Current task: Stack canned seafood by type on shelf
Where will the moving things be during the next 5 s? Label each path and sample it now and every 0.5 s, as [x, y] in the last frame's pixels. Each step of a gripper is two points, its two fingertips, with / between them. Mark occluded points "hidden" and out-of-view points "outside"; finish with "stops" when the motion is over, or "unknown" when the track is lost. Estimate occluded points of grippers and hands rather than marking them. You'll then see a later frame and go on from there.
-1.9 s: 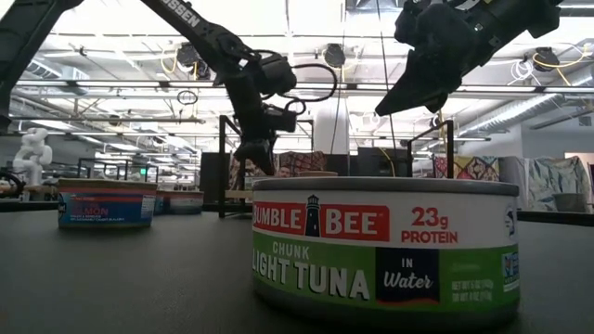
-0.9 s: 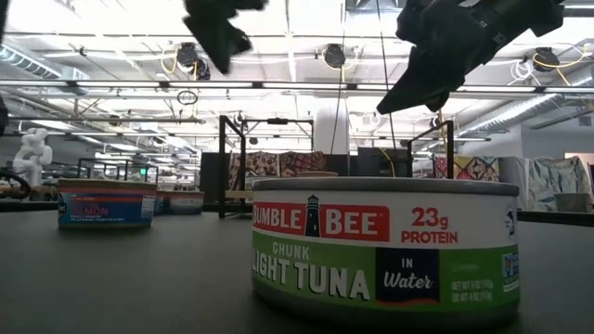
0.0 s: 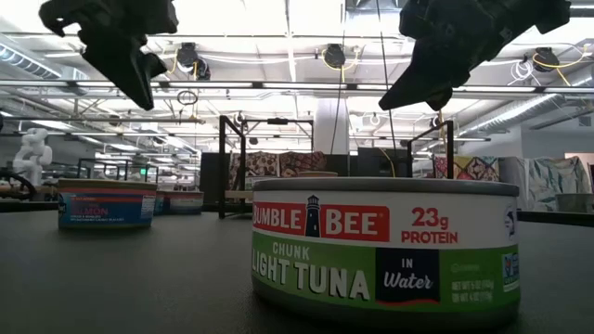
green-label tuna can: hidden hidden hidden hidden hidden hidden hidden hidden hidden [365, 145] [379, 132]
left gripper: [147, 110]/[153, 108] [175, 117]/[181, 113] [203, 139]/[211, 136] [229, 147]/[245, 141] [255, 155]/[279, 146] [280, 162]/[313, 151] [268, 201]/[301, 189] [275, 206]/[294, 198] [293, 192]/[304, 186] [336, 140]/[342, 132] [362, 133]/[367, 126]
right gripper: [383, 110]/[379, 104] [384, 111]/[380, 106] [384, 111]/[380, 106] [385, 112]/[380, 106] [385, 112]/[380, 106] [385, 112]/[381, 106] [386, 113]/[381, 107] [387, 111]/[382, 105] [404, 98]/[399, 93] [417, 92]/[412, 86] [416, 85]/[411, 79]

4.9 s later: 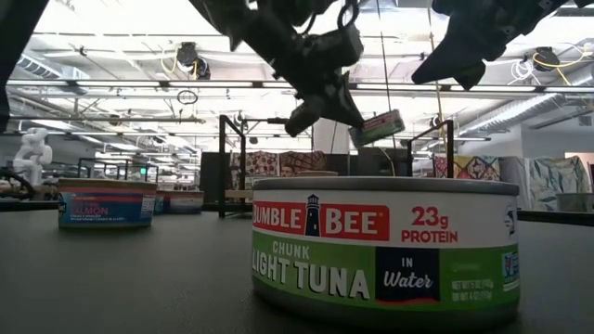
green-label tuna can: [377, 129] [386, 143] [377, 164] [377, 175] [376, 178] [375, 180] [375, 181] hidden hidden hidden hidden
left gripper: [358, 130]/[364, 123] [375, 144]/[380, 138] [366, 166]/[371, 161] [365, 177]/[371, 173] [364, 180]/[370, 176] [363, 182]/[370, 178] [363, 183]/[370, 179] [362, 185]/[374, 181] [359, 185]/[369, 181] [349, 151]/[356, 148] [328, 134]/[333, 132]

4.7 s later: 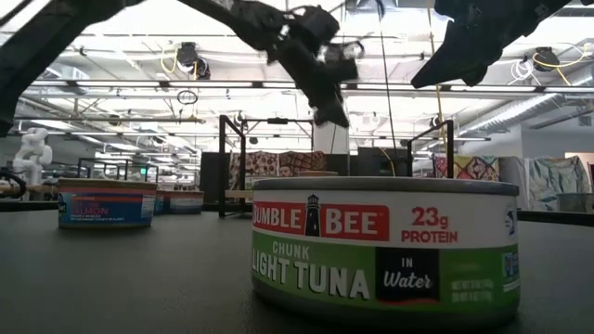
silver-topped can: hidden hidden hidden hidden hidden hidden [274, 190] [291, 187] [319, 181] stops
left gripper: [343, 128]/[349, 125] [317, 139]/[322, 136] [291, 149]/[295, 147] [271, 166]/[276, 162] [265, 186]/[270, 181] [267, 186]/[271, 182] [272, 185]/[277, 181] [285, 181]/[290, 177] [314, 175]/[319, 172] stops

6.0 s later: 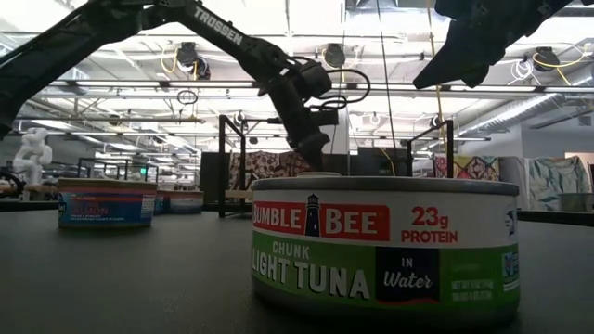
left gripper: [318, 178]/[324, 175] [295, 176]/[301, 174] [272, 175]/[278, 173] [280, 164]/[285, 161] [329, 159]/[333, 156] [363, 175]/[369, 171] [368, 190]/[374, 187] [356, 193]/[363, 189] [336, 191]/[343, 188] [312, 191]/[320, 187] [302, 186]/[310, 183]
right gripper: [418, 89]/[413, 83] [418, 89]/[413, 83] [418, 89]/[413, 83] [418, 89]/[413, 83] [418, 89]/[413, 83] [416, 86]/[411, 80] [408, 83]/[403, 77] stops

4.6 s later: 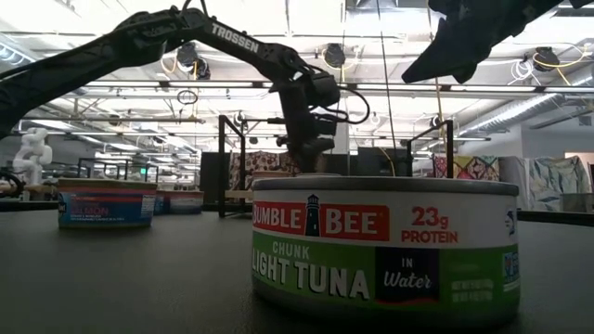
left gripper: [309, 191]/[317, 187] [301, 185]/[309, 182] [309, 153]/[317, 152] [288, 88]/[294, 85] [250, 64]/[254, 56] [234, 65]/[238, 57] [228, 72]/[230, 64] [221, 81]/[223, 72] [218, 100]/[221, 92] [226, 85]/[229, 75] [228, 95]/[231, 85]
right gripper: [407, 83]/[402, 77] [407, 83]/[402, 77] [407, 83]/[402, 77] [409, 80]/[405, 73] [392, 55]/[387, 47] [354, 48]/[348, 36] [309, 49]/[302, 32] [284, 54]/[275, 35] [379, 87]/[371, 80] [480, 82]/[436, 60] [452, 94]/[404, 68]

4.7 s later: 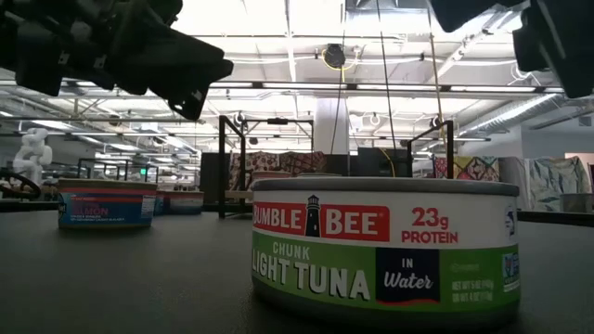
left gripper: [230, 74]/[233, 63] [226, 113]/[229, 105] [224, 125]/[228, 117] [223, 137]/[227, 129] [222, 147]/[226, 139] [222, 147]/[226, 139] [220, 149]/[225, 141] [235, 143]/[239, 136] [320, 162]/[327, 148] [322, 198]/[337, 187] [323, 199]/[338, 188]
right gripper: [523, 69]/[445, 31] [390, 116]/[368, 100] [367, 144]/[344, 132] [345, 173]/[321, 163] [327, 195]/[305, 188] [333, 191]/[322, 186] [352, 191]/[343, 188] [365, 195]/[356, 191] [374, 198]/[365, 194] stops

